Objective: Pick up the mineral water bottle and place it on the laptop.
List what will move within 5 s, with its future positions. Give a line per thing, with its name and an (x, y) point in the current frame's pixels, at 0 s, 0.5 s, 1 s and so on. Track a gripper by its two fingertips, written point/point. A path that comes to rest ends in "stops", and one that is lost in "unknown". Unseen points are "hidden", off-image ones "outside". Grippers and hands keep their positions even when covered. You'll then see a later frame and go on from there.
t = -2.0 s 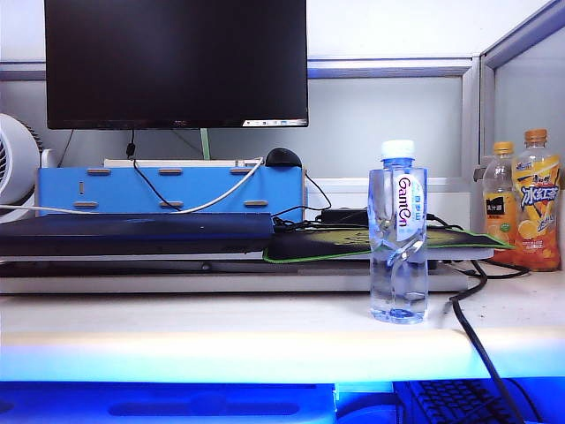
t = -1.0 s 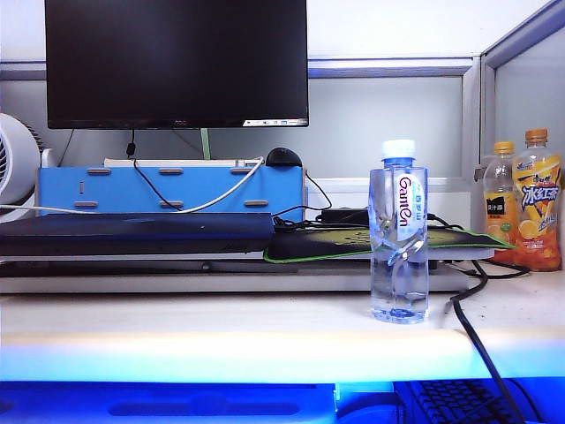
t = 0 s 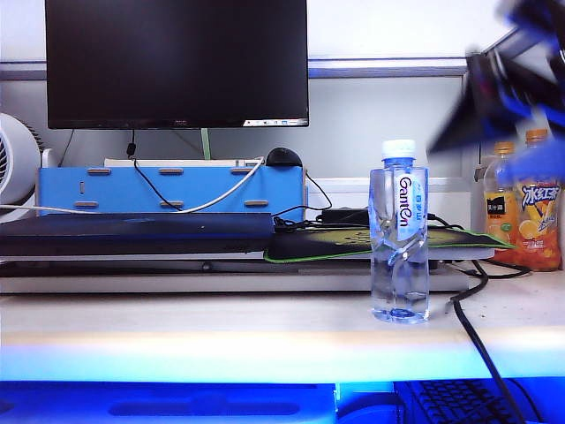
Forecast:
clear Ganten mineral water bottle: (398, 232) (398, 232) (398, 232) (396, 232) (395, 231) (395, 232) (364, 209) (283, 147) (214, 113) (199, 134) (187, 152)
robot's right gripper: (432, 145)/(499, 168) (416, 97)/(479, 127) (379, 171)/(438, 195) (367, 200)/(426, 214) (362, 207)/(419, 216) (366, 202)/(395, 208) (335, 149)/(358, 158) (265, 60)/(288, 72) (185, 79)/(210, 90) (178, 102)/(201, 111) (161, 126)/(185, 134)

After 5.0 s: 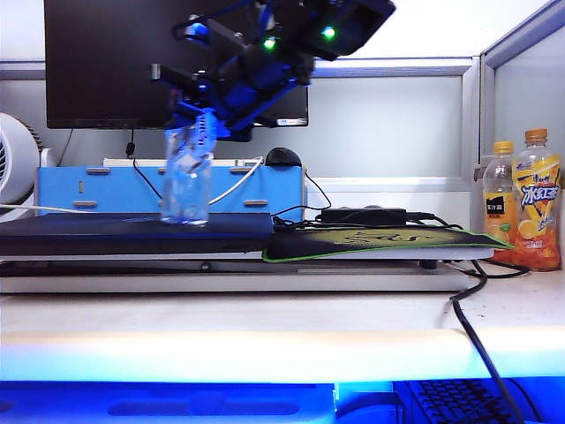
clear Ganten mineral water bottle: (189, 152) (164, 151) stops
robot's right gripper: (164, 125)/(188, 134) (140, 123)/(165, 131) (128, 93)/(179, 110) (124, 51)/(180, 74) outside outside outside outside outside outside outside

